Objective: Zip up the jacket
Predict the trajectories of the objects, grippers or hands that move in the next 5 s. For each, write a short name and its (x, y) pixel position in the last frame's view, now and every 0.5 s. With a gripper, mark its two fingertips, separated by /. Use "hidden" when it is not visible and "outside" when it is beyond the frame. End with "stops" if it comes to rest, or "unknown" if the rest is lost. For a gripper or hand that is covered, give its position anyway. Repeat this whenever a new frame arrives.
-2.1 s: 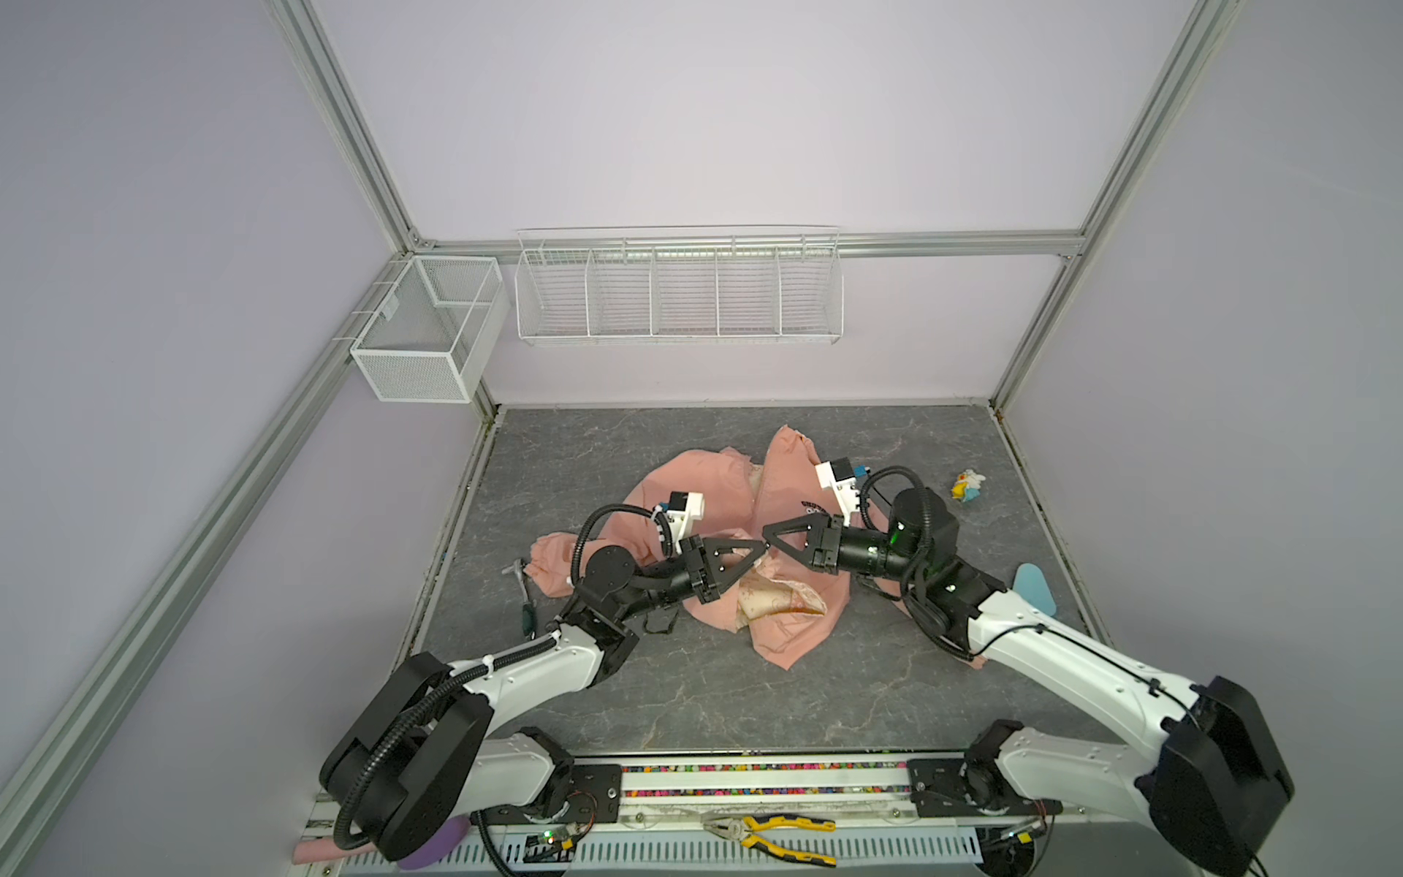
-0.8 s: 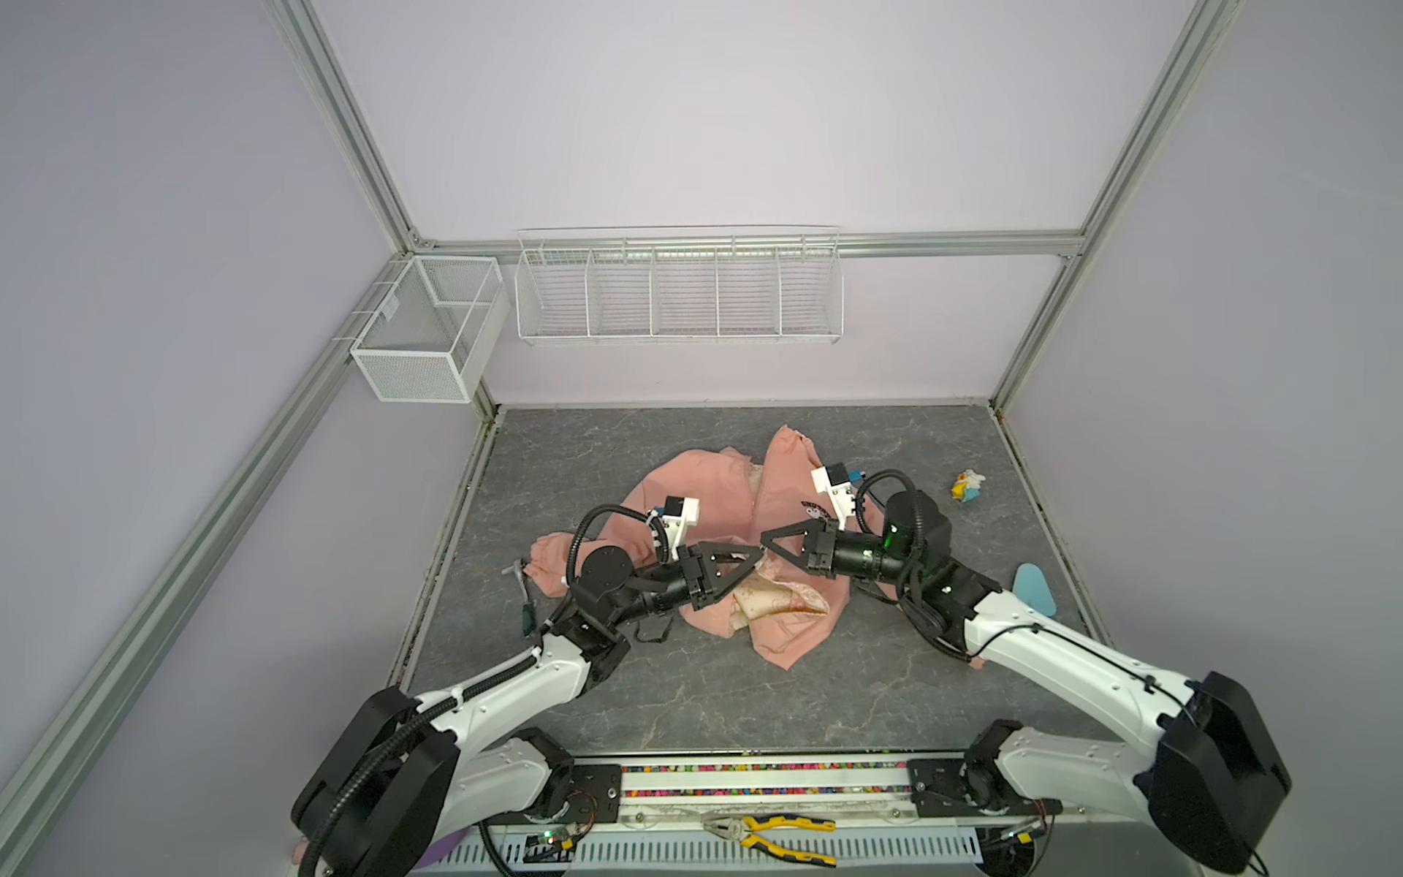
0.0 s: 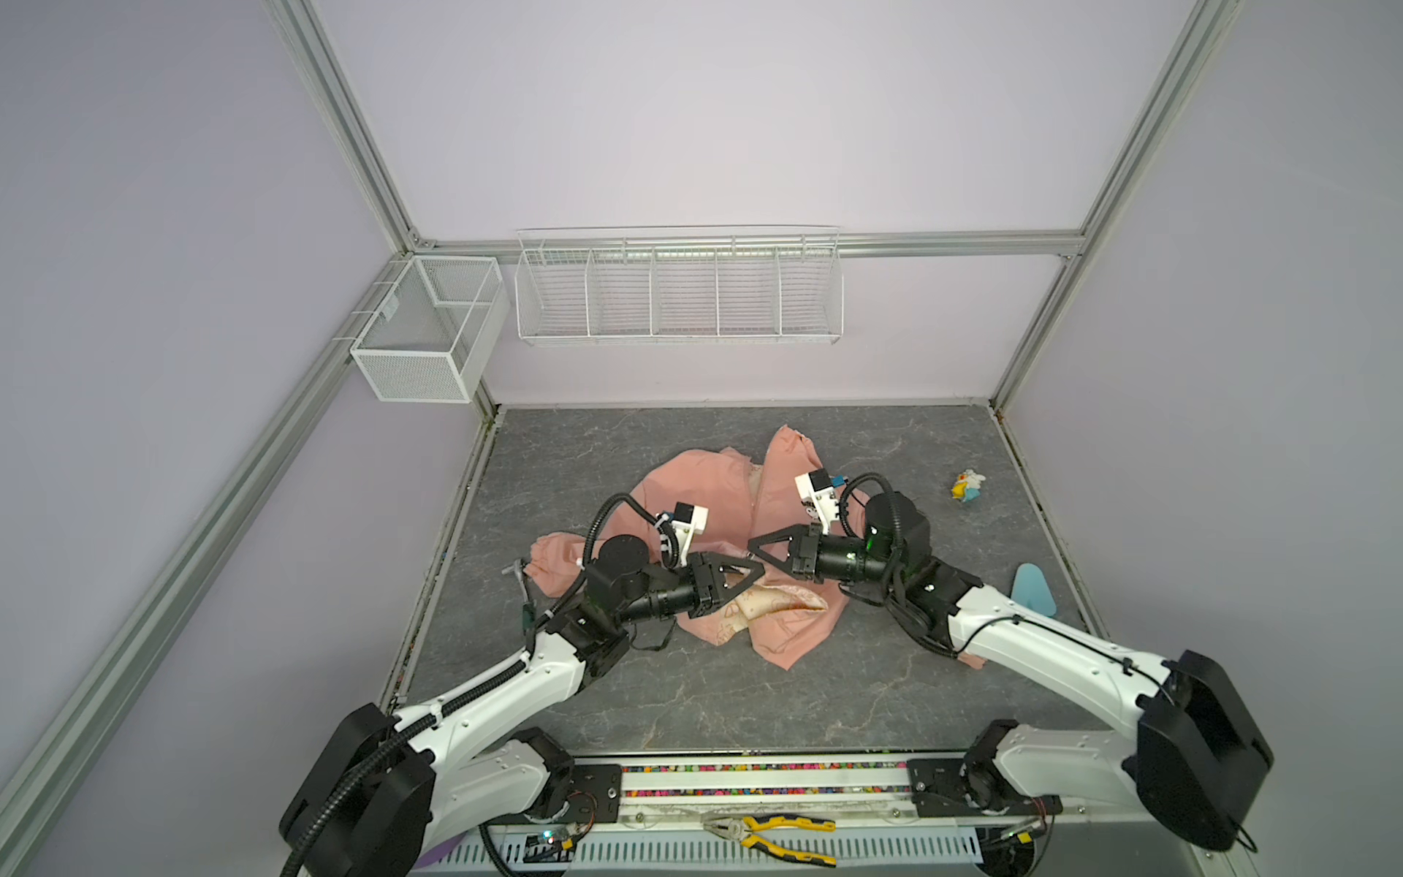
left gripper: (763, 566)/(763, 572) (763, 568)/(763, 575) (762, 571)/(762, 578) (758, 578)/(758, 584) (754, 584)/(754, 590) (751, 587)/(751, 593) (748, 582)/(748, 588) (746, 578)/(746, 584) (742, 577)/(742, 582) (725, 568)/(725, 576) (691, 567)/(689, 585)
right gripper: (748, 542)/(750, 548) (754, 543)/(756, 549) (758, 545)/(760, 551) (755, 549)/(758, 557) (752, 554)/(756, 562) (752, 556)/(757, 566) (754, 558)/(757, 567) (749, 563)/(751, 570) (775, 554)/(775, 568) (838, 539)/(836, 567) (874, 558)/(872, 584)

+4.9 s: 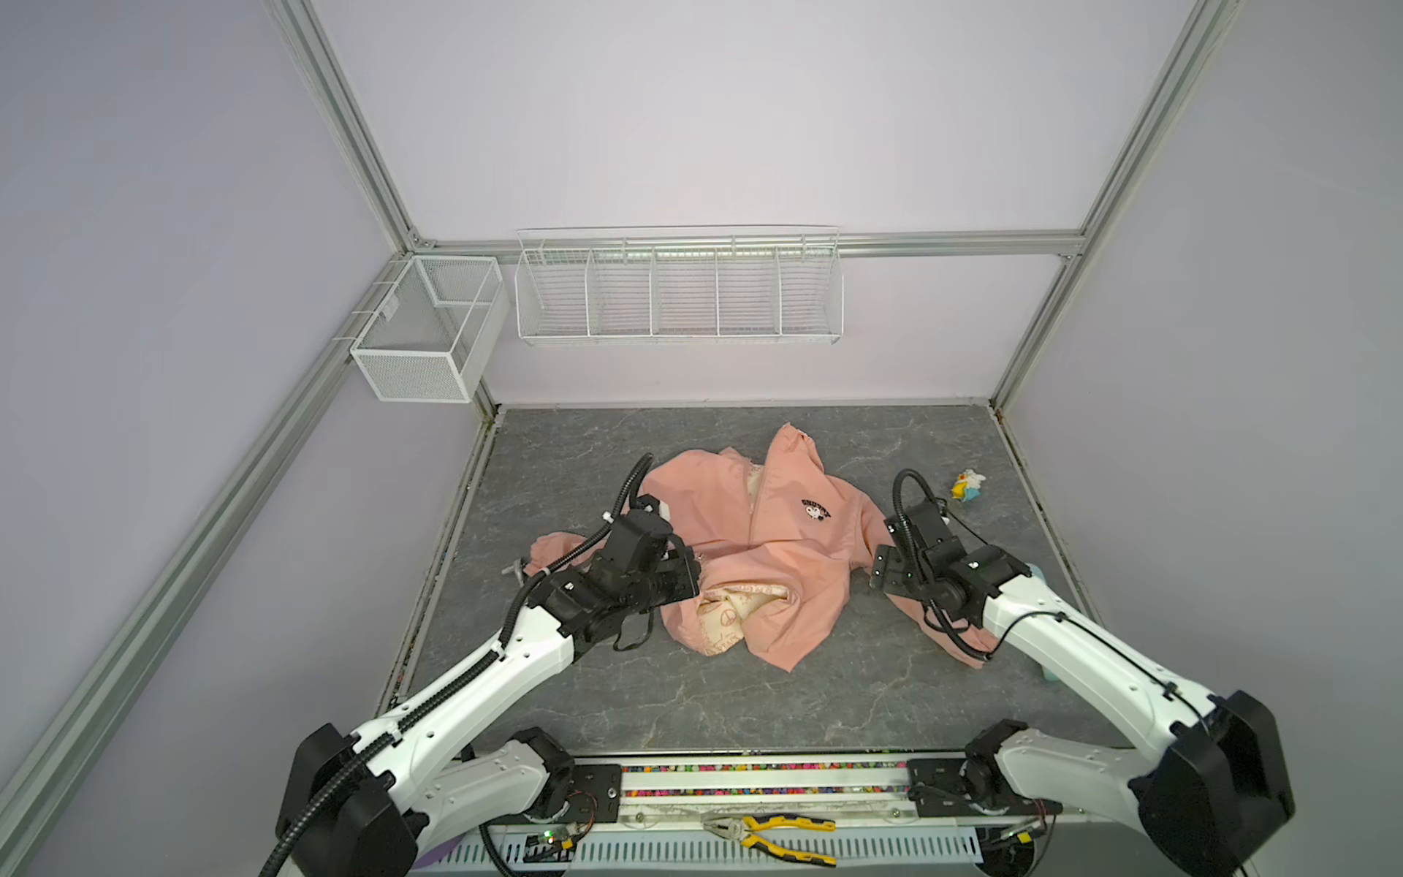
pink jacket: (754, 548) (752, 548) (741, 548) (712, 547) (694, 550) (697, 551) (701, 552) (708, 553) (723, 554) (763, 547) (780, 553)
left gripper: (697, 568)/(697, 583) (679, 566)/(674, 588) (682, 568)/(675, 590) (681, 568)/(675, 590) (677, 571)/(672, 593) (673, 578)/(668, 598) (669, 584)/(664, 602) (667, 588)/(663, 605) (670, 584)/(665, 602) (673, 560)/(671, 578) (657, 557)/(657, 572)
right gripper: (877, 555)/(875, 581) (859, 565)/(856, 591) (828, 568)/(823, 590) (768, 572)/(764, 586) (723, 578)/(719, 589) (742, 530)/(738, 540) (760, 483)/(758, 492) (782, 455)/(780, 463) (814, 458)/(812, 467) (879, 469)/(877, 480) (906, 486)/(904, 496)

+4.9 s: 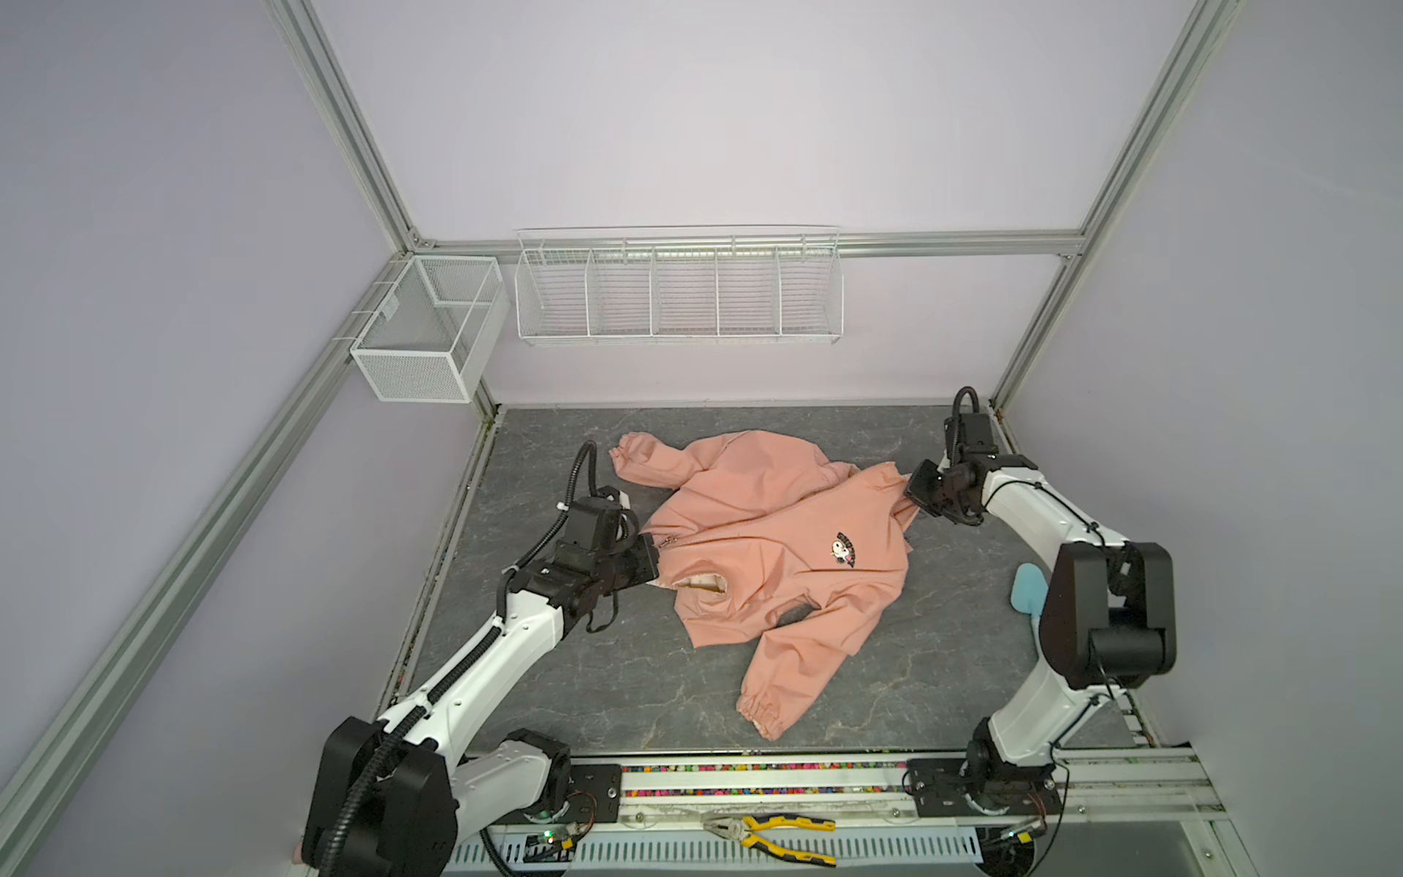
left gripper: (658, 555)/(658, 570) (649, 570)/(649, 585) (649, 574)/(649, 588) (651, 574)/(651, 585) (651, 578)/(651, 589) (651, 579)/(651, 590) (651, 579)/(651, 590) (655, 579)/(655, 590) stops
right gripper: (908, 482)/(905, 493) (897, 506)/(897, 515) (903, 471)/(899, 487) (840, 456)/(835, 467) (828, 458)/(824, 469) (830, 462)/(828, 469) (837, 451)/(834, 458) (860, 429)/(858, 437) (867, 441)/(865, 451) (870, 459)/(868, 470) (874, 478)/(872, 489)

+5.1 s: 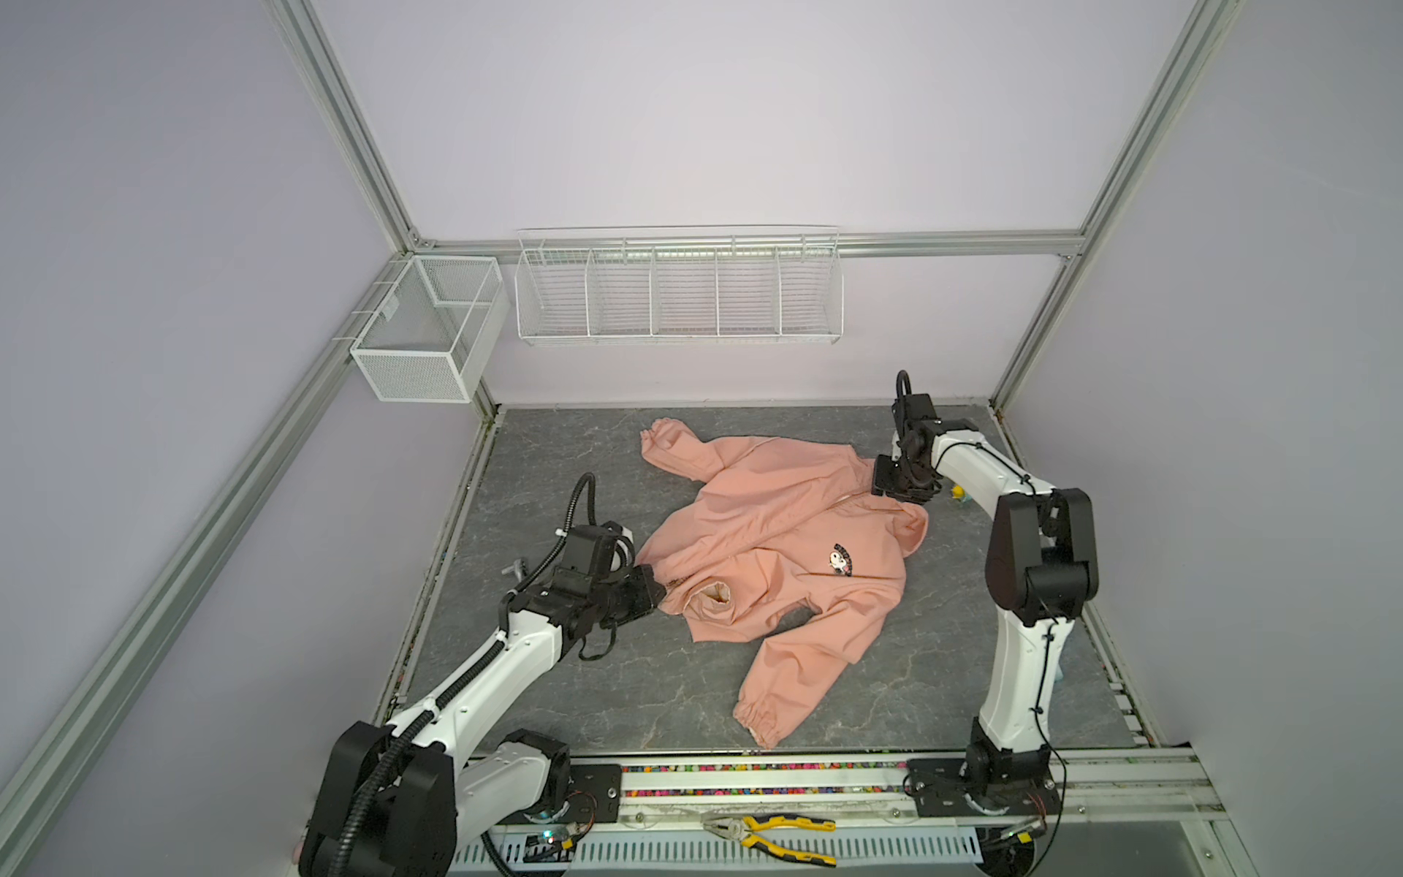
right gripper: (875, 480)/(873, 491) (880, 477)/(879, 490) (887, 474)/(886, 490) (888, 485)/(887, 501) (894, 478)/(893, 492) (890, 480)/(887, 493) (885, 487)/(881, 500) (889, 483)/(887, 493) (890, 484)/(888, 493) (838, 482)/(837, 494) (711, 528)/(716, 537)

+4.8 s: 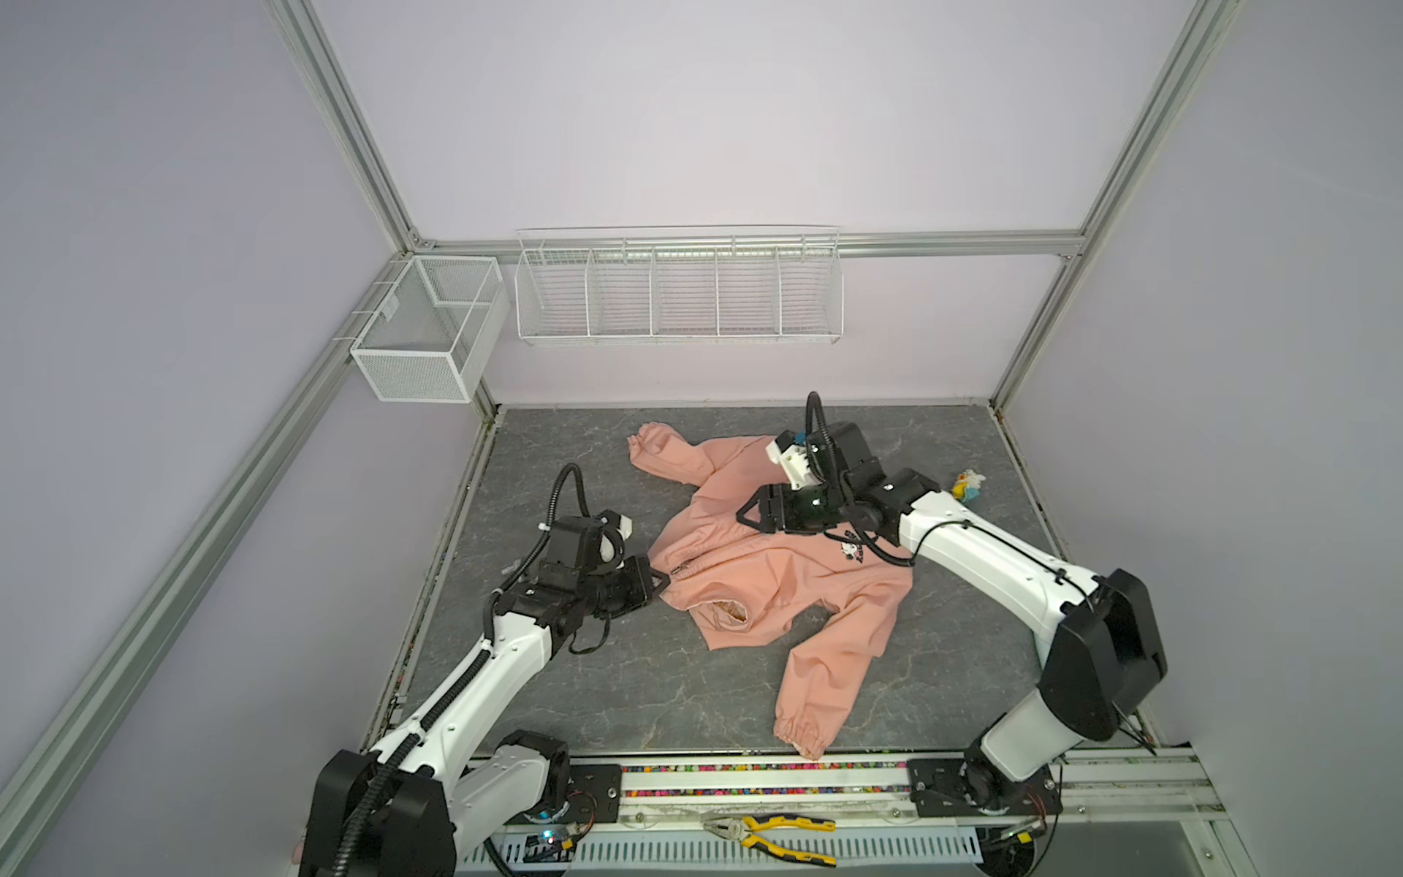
left gripper: (669, 577)/(669, 583) (673, 574)/(673, 581) (681, 573)/(679, 579) (685, 574)/(683, 579) (686, 573)/(684, 579) (689, 571)/(688, 576) (700, 558)/(700, 562) (710, 547)/(710, 551) stops
right gripper: (737, 515)/(741, 524) (673, 548)/(680, 557) (681, 548)/(686, 557) (684, 547)/(688, 556) (685, 545)/(690, 555) (689, 545)/(693, 555) (699, 539)/(704, 549) (706, 529)/(710, 540) stops

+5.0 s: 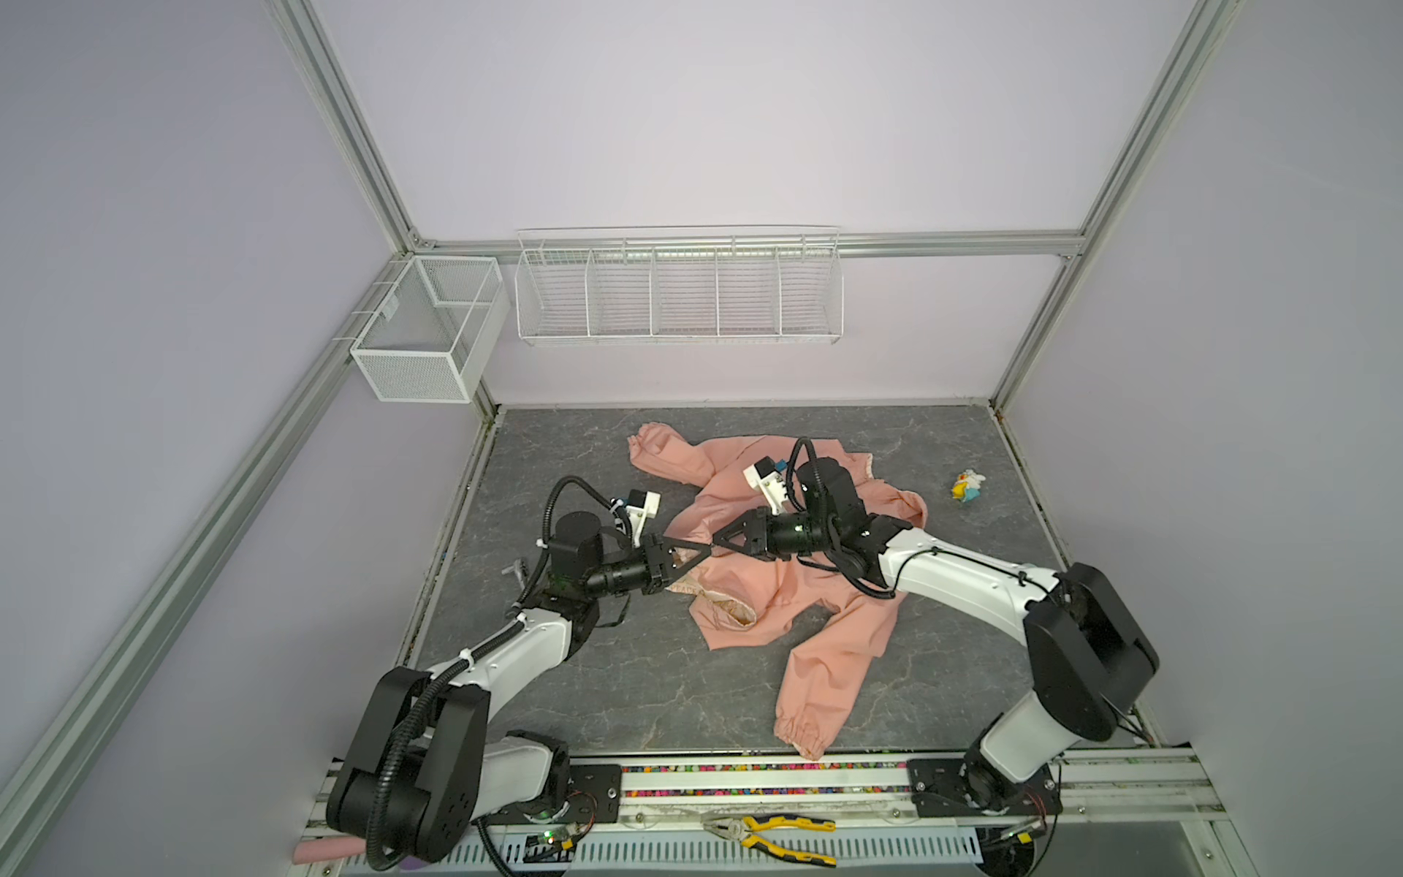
left gripper: (712, 546)/(712, 550) (712, 546)/(712, 550) (712, 546)/(712, 550) (708, 553)/(708, 557) (703, 557)/(703, 563) (698, 558)/(698, 565) (691, 562)/(691, 569) (682, 565)/(682, 572) (670, 567)/(670, 574) stops
right gripper: (712, 535)/(715, 544) (712, 537)/(715, 544) (716, 539)/(718, 545) (721, 541)/(723, 547) (726, 540)/(728, 547) (731, 533)/(733, 540) (739, 529)/(741, 536) (746, 528)/(748, 535) (753, 528)/(755, 535) (761, 527)/(763, 533) (768, 523)/(770, 529)

